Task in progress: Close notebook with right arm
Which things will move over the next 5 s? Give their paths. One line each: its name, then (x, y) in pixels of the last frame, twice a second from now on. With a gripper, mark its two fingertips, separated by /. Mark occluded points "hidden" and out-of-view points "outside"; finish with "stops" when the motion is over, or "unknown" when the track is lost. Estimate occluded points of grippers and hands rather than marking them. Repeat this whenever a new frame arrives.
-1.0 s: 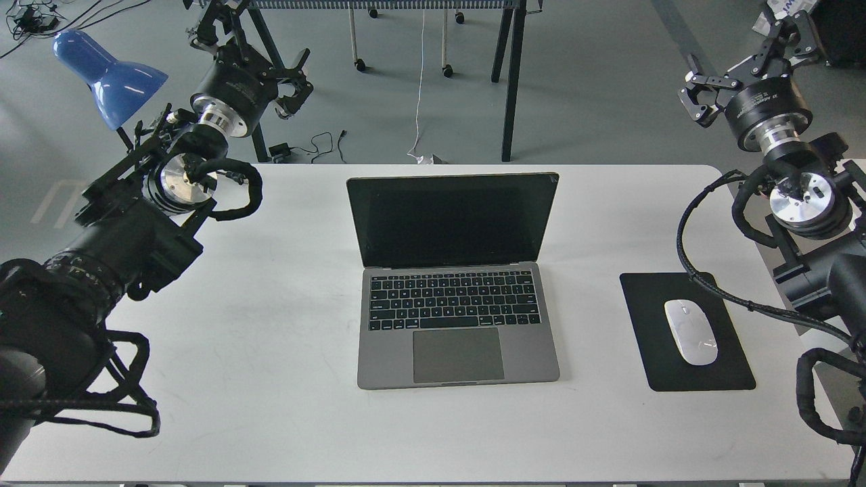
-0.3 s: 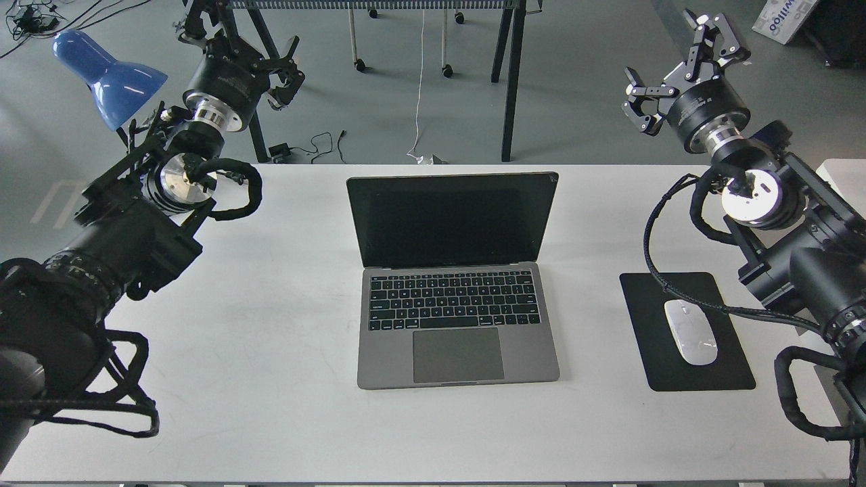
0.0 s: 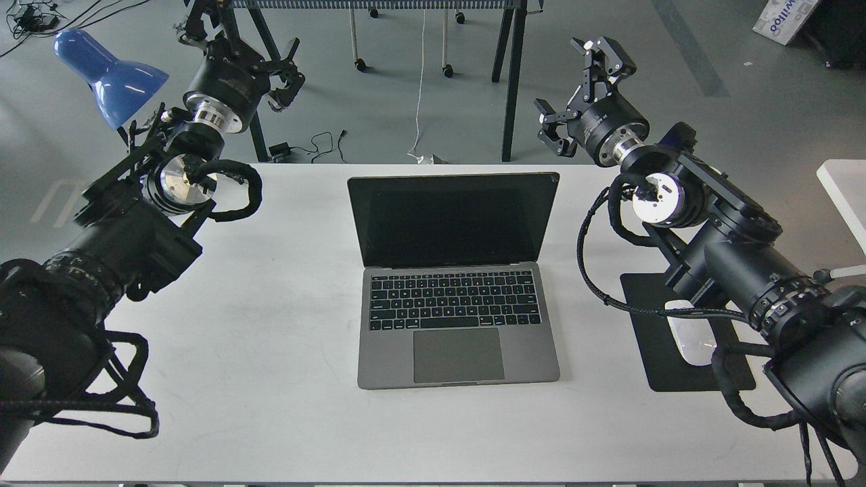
gray laptop: (455, 280) (455, 287) (456, 298) (457, 319) stops
robot's right gripper: (573, 37)/(538, 93) (521, 72)/(499, 129) (524, 99)/(506, 157) (521, 147)/(506, 204) (522, 177)/(507, 233) (522, 220)/(509, 275) (518, 253)/(511, 306) (522, 263)/(516, 314) (522, 272)/(517, 323) (546, 224)/(535, 276) (702, 32)/(648, 89)

